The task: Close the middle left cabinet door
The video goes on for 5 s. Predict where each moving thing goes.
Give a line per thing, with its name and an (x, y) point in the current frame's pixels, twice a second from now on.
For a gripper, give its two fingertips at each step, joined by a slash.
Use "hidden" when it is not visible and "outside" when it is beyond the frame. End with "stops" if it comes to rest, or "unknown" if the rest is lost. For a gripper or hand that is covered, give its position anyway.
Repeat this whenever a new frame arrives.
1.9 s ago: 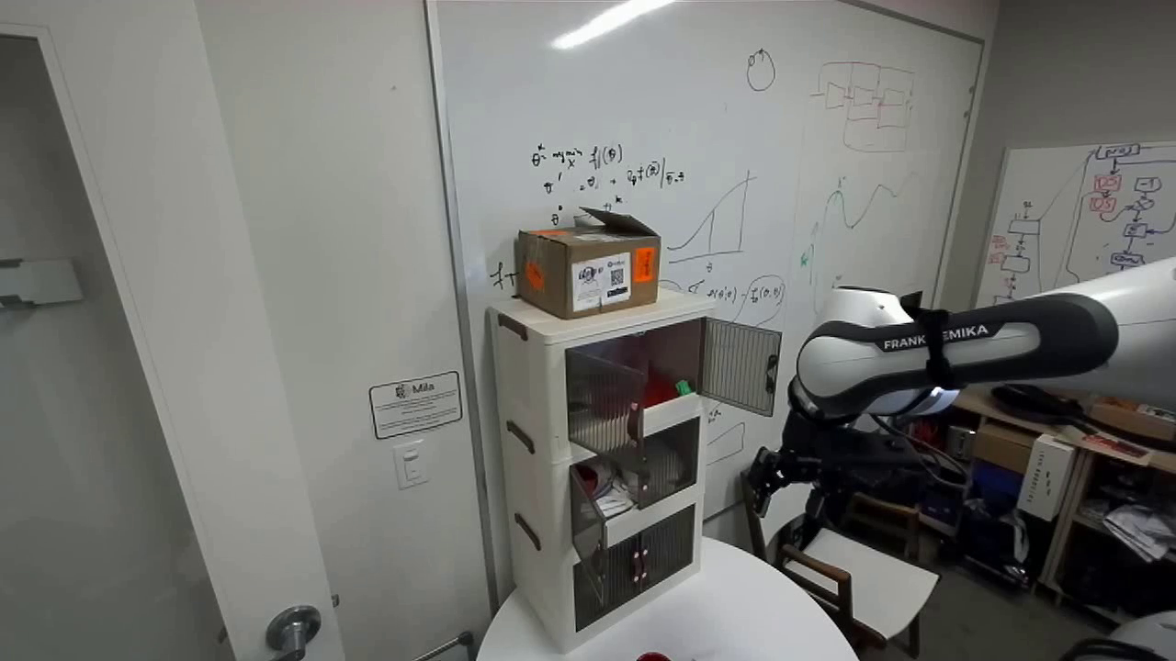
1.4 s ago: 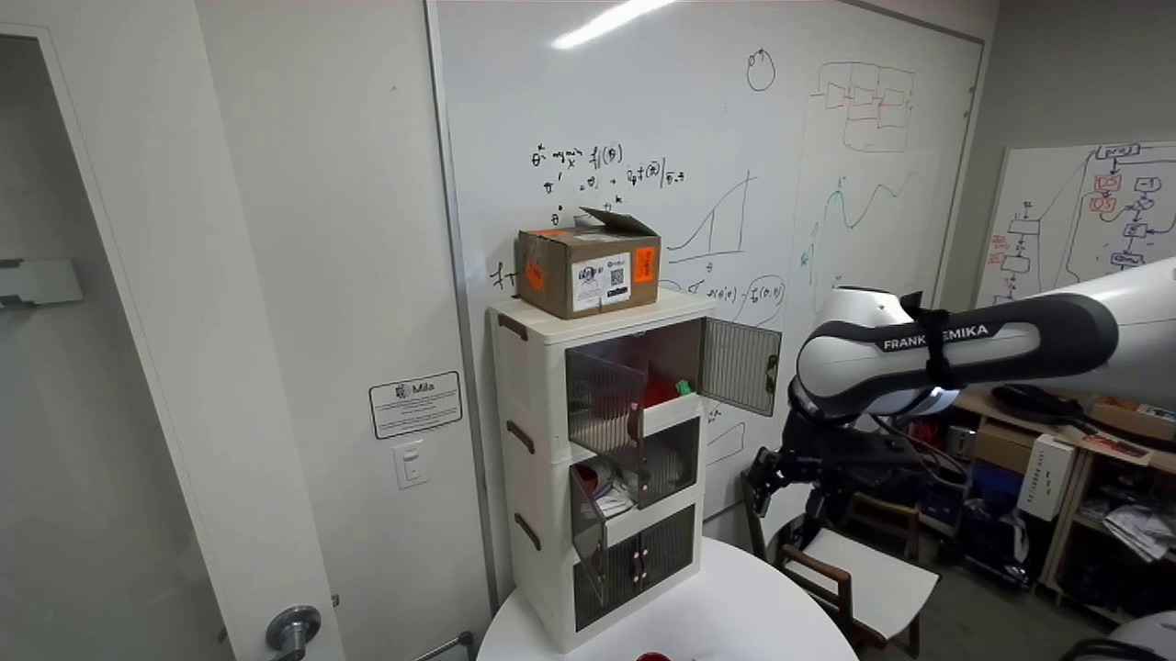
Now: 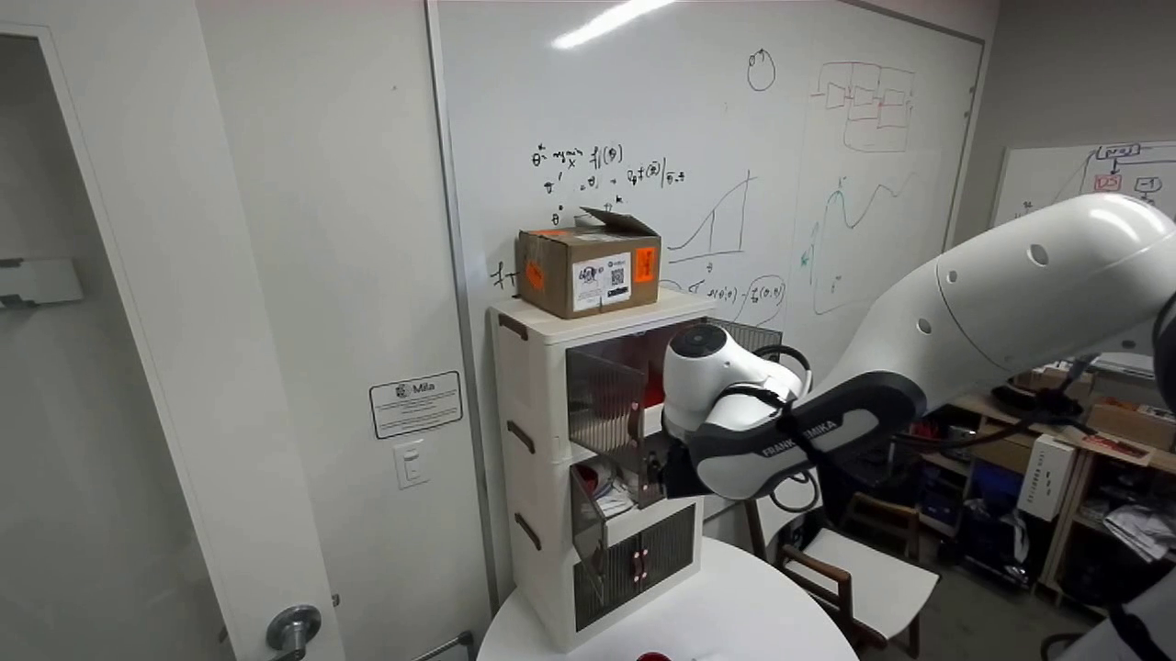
smoky ribbed cabinet door with red handle: (588, 533) (588, 533) (588, 533) (588, 532) (594, 531) (609, 517) (606, 498) stops
gripper: (715, 484)/(666, 490) (680, 508)/(630, 511) (651, 521)/(601, 518) (640, 527)/(592, 525) (635, 519)/(588, 524) (659, 481)/(618, 492) (712, 459)/(674, 471) (705, 489)/(664, 495) (703, 515)/(661, 515) (686, 504)/(646, 500) (668, 474)/(629, 467)

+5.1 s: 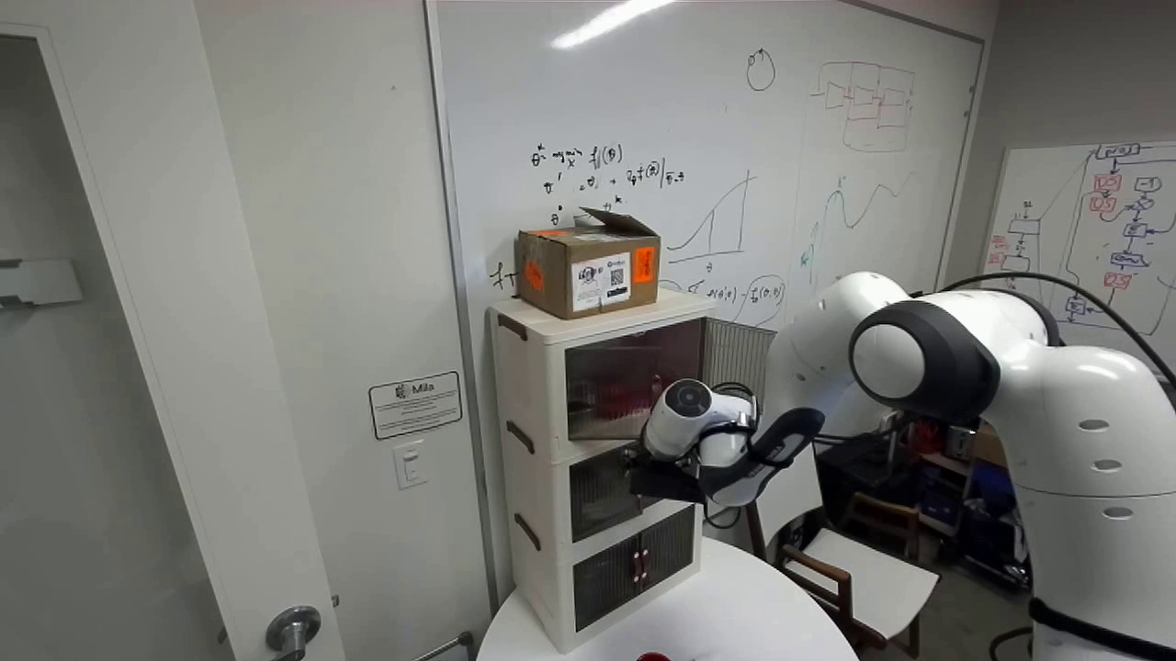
gripper: (666, 477)/(627, 472) (638, 477)/(600, 479) (631, 490)/(594, 495) (638, 500)/(602, 506) (628, 490)/(593, 496) (619, 494)/(584, 500) (625, 502)/(589, 503) (683, 534)/(644, 531) (770, 571)/(728, 569) (835, 604)/(793, 612) (839, 550)/(800, 568)

